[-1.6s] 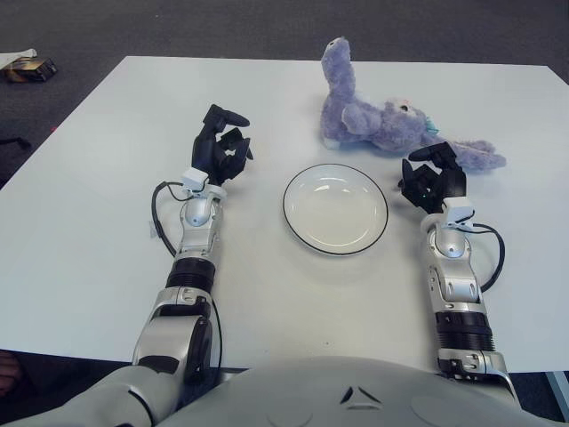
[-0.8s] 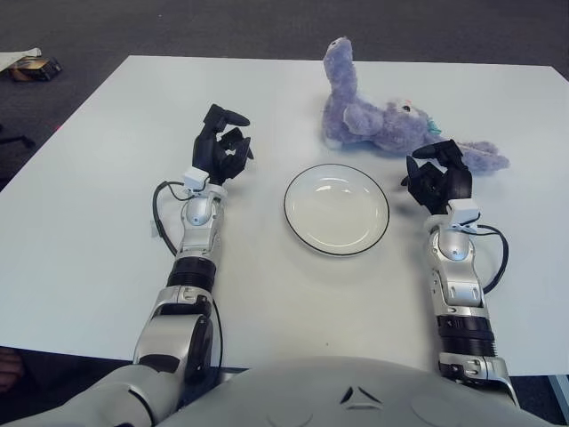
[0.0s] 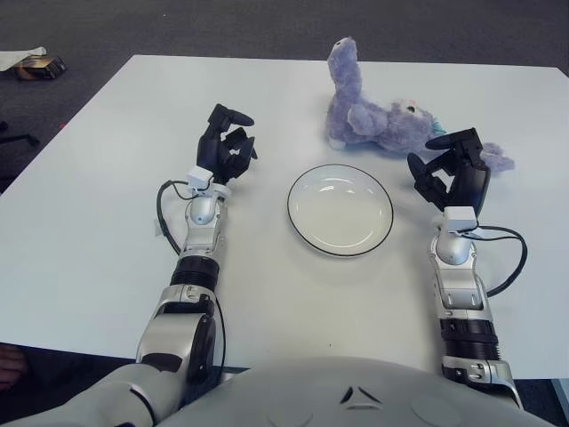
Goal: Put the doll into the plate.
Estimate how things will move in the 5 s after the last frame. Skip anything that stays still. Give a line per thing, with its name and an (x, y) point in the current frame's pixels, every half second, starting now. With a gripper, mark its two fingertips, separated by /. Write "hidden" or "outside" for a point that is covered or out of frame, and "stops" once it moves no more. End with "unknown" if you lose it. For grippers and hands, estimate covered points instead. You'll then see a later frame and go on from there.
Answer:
right: (410, 154)/(426, 145) (413, 153)/(432, 143) (417, 152)/(438, 141) (420, 152)/(445, 130) (427, 141)/(451, 116) (432, 132)/(456, 106) (429, 132)/(452, 92) (427, 132)/(447, 78) (422, 130)/(439, 67) (415, 126)/(429, 63) (414, 131)/(431, 70)

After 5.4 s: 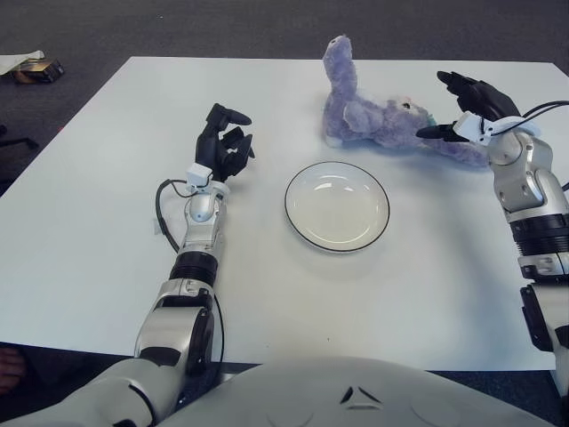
right: (416, 134)/(437, 74) (413, 136)/(437, 77) (411, 138)/(433, 81) (405, 140)/(425, 87) (398, 140)/(417, 90) (391, 142)/(408, 91) (385, 144)/(402, 92) (382, 146)/(398, 93) (381, 146)/(397, 94) (382, 147)/(398, 99) (387, 150)/(403, 110)

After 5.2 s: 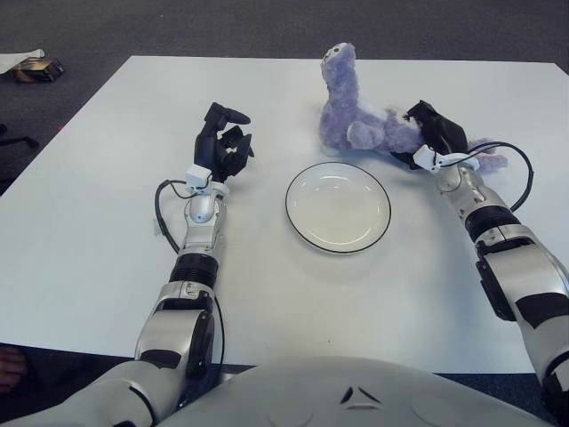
purple plush rabbit doll: (392, 125) (392, 126) (393, 125) (391, 122) (388, 115) (385, 107) (382, 103) (371, 111) (361, 125) (351, 141) (343, 157)
right: (390, 152)/(405, 116) (392, 153)/(407, 116) (393, 153)/(408, 116) (394, 151)/(408, 112) (394, 144)/(409, 102) (395, 138)/(410, 93) (394, 134)/(410, 86) (390, 140)/(402, 89) (386, 152)/(391, 98) (382, 167)/(383, 111) (380, 182)/(377, 124)

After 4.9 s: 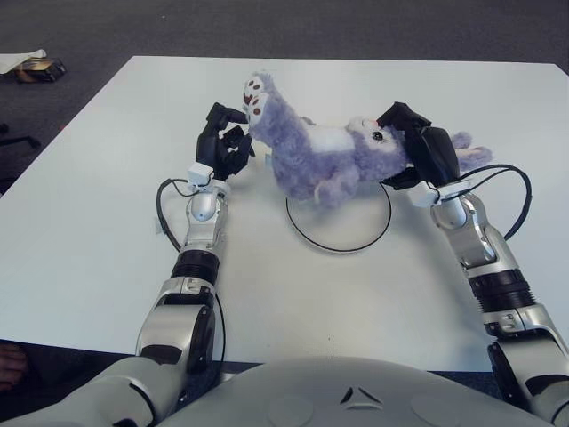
purple plush rabbit doll: (343, 156) (342, 161) (342, 166) (341, 172) (340, 177) (335, 179) (338, 184) (340, 185) stops
white plate with dark rim: (338, 207) (338, 207) (337, 208) (336, 208) (334, 209) (328, 214) stops
right: (380, 181)/(377, 123) (380, 186)/(376, 128) (375, 195)/(374, 136) (370, 203)/(372, 145) (366, 211)/(369, 151) (366, 217)/(362, 153) (377, 226)/(366, 158) (396, 218)/(379, 149) (417, 206)/(394, 136) (431, 184)/(417, 115) (442, 154)/(447, 95)

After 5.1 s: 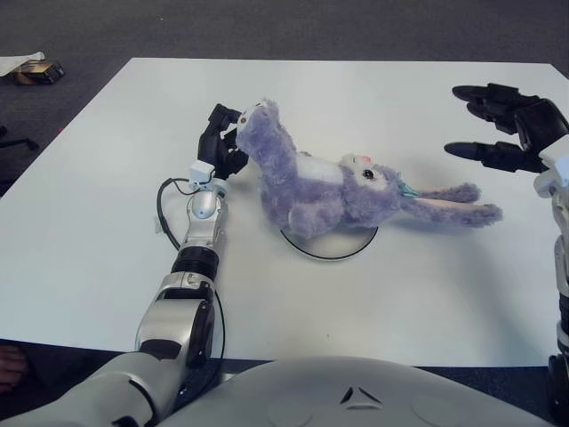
purple plush rabbit doll: (342, 186) (342, 186) (342, 186) (341, 186) (340, 185) (339, 185) (338, 185) (338, 185) (337, 184) (335, 183) (329, 181)
right: (445, 148)/(453, 91) (462, 138)/(470, 102) (479, 131)/(491, 113) (493, 132)/(507, 124) (493, 145)/(506, 139) (481, 156)/(492, 154) (473, 159)/(481, 158) (468, 158)/(474, 158) (459, 156)/(465, 157) (445, 150)/(450, 152) (436, 148)/(442, 150)

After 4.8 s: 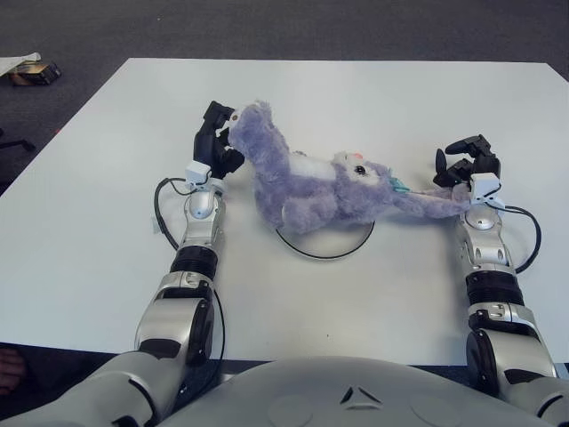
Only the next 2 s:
purple plush rabbit doll: (331, 181) (325, 181) (319, 181) stops
white plate with dark rim: (323, 213) (318, 213) (313, 212) stops
right: (439, 149)/(445, 150) (431, 147)/(437, 149) (425, 146)/(430, 148) stops

